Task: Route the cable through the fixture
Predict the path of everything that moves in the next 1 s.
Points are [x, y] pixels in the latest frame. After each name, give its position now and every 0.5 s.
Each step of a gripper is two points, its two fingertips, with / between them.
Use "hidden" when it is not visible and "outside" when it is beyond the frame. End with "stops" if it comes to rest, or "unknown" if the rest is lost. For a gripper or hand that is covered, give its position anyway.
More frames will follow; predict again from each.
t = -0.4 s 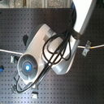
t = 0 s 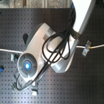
robot's right gripper: [40, 60]/[41, 59] [37, 52]/[38, 51] [36, 45]/[36, 44]

